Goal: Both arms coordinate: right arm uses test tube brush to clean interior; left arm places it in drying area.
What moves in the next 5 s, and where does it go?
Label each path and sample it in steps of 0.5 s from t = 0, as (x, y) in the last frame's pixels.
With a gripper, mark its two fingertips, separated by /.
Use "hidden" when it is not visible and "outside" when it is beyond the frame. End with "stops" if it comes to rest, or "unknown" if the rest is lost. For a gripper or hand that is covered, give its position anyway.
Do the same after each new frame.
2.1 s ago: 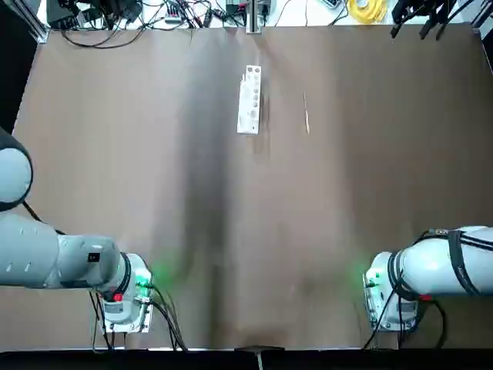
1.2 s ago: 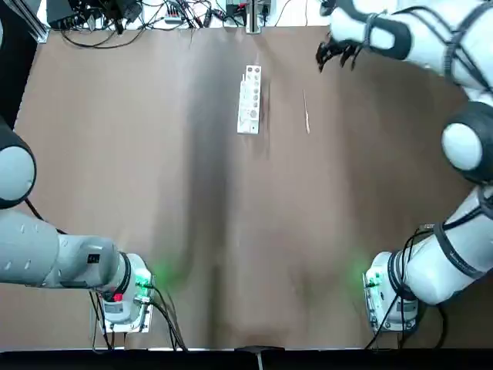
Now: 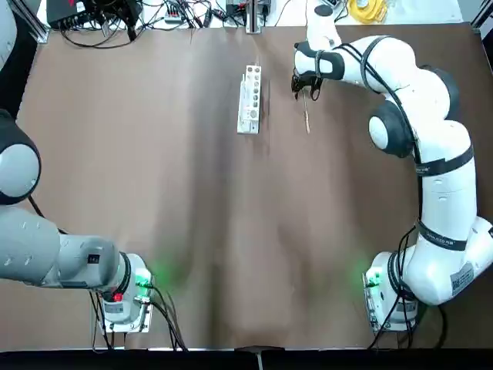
thin test tube brush: (307, 113) (307, 113) (305, 113) (308, 112) (311, 106) (307, 89) (298, 74) (278, 49) (265, 35) (258, 38) (256, 40)
left gripper: (132, 39)/(102, 25) (132, 38)/(102, 25) (132, 38)/(102, 25) (132, 38)/(102, 25) (131, 38)/(102, 25) (129, 36)/(100, 24) (125, 34)/(96, 21) stops
right gripper: (297, 99)/(313, 96) (300, 100)/(308, 99) (302, 101)/(305, 100) (302, 102)/(304, 101) (300, 95)/(303, 95) (293, 78)/(296, 78) (284, 61)/(287, 62) (271, 32)/(273, 34) (263, 14)/(265, 18) (257, 13)/(258, 17) (254, 14)/(255, 18)

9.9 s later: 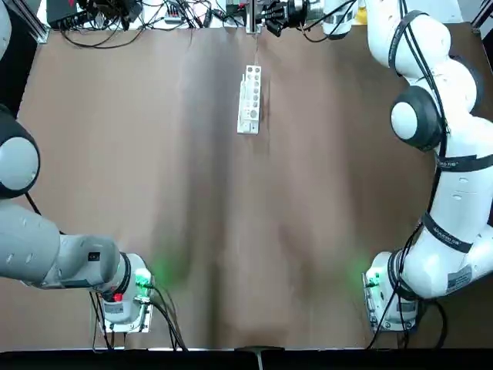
thin test tube brush: (257, 42) (257, 43) (256, 46) (255, 50) (257, 54) (257, 58) (257, 62) (257, 65) (258, 66) (258, 64) (257, 61)
right gripper: (256, 17)/(257, 21) (255, 18)/(256, 22) (254, 22)/(254, 26) (253, 26)/(254, 30) (254, 31)/(255, 35) (254, 36)/(255, 40) (255, 39)/(255, 43) (255, 43)/(256, 47) (255, 44)/(256, 48) (256, 41)/(257, 44) (255, 37)/(256, 41)

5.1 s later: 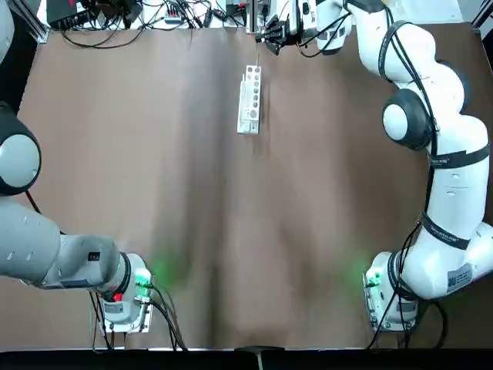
thin test tube brush: (257, 60) (257, 57) (258, 49) (257, 46) (259, 42) (264, 34) (291, 43) (304, 61) (310, 77) (311, 87) (309, 96)
left gripper: (127, 29)/(98, 19) (128, 29)/(99, 18) (128, 29)/(99, 18) (129, 29)/(99, 18) (133, 39)/(109, 22) (160, 39)/(140, 16) (196, 45)/(186, 28) (219, 54)/(215, 33) (237, 61)/(235, 37) (249, 65)/(247, 42) (256, 73)/(253, 51)
right gripper: (255, 37)/(256, 41) (254, 33)/(255, 37) (257, 25)/(257, 29) (257, 22)/(257, 26) (258, 18)/(259, 21) (262, 11)/(263, 15) (288, 24)/(289, 27) (297, 41)/(299, 44) (301, 56)/(303, 59) (303, 65)/(305, 68) (304, 76)/(307, 77)

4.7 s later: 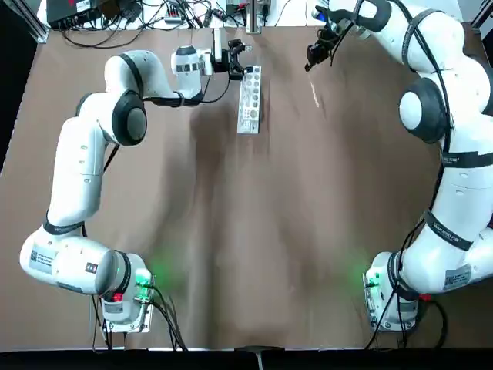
thin test tube brush: (313, 89) (306, 102) (304, 111) (304, 114) stops
left gripper: (253, 69)/(250, 47) (259, 77)/(256, 54) (262, 77)/(260, 55) (261, 78)/(259, 57) (262, 76)/(259, 59) (262, 75)/(260, 60) (261, 73)/(259, 59) (261, 72)/(259, 59) (261, 70)/(258, 59) stops
right gripper: (306, 69)/(308, 71) (303, 82)/(306, 83) (303, 95)/(306, 95) (301, 99)/(308, 101) (309, 81)/(322, 83) (321, 54)/(341, 55) (352, 28)/(375, 29) (383, 9)/(410, 11) (389, 15)/(418, 17) (389, 26)/(418, 28) (398, 25)/(428, 26)

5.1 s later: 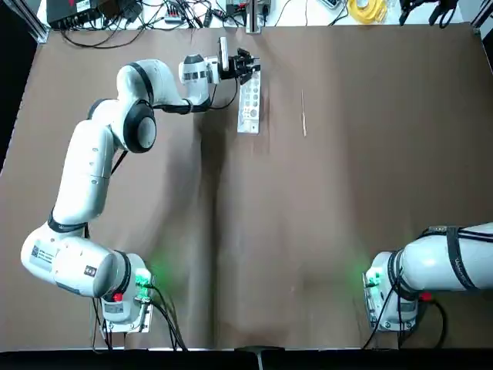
clear glass test tube: (257, 72) (257, 72) (256, 71) (256, 67) (257, 55) (256, 42) (255, 35) (252, 33) (252, 31) (252, 29) (250, 27)
left gripper: (260, 67)/(257, 59) (260, 66)/(257, 60) (260, 66)/(257, 60) (260, 61)/(258, 55) (260, 46)/(258, 41) (260, 31)/(258, 26) (259, 21)/(257, 17) (254, 15)/(252, 12) (251, 17)/(249, 12) (250, 22)/(249, 15) (250, 28)/(247, 20)
right gripper: (401, 24)/(431, 25) (409, 24)/(439, 25) (411, 23)/(441, 24) (411, 23)/(442, 24) (411, 23)/(441, 25) (411, 23)/(441, 25) (410, 23)/(441, 25) stops

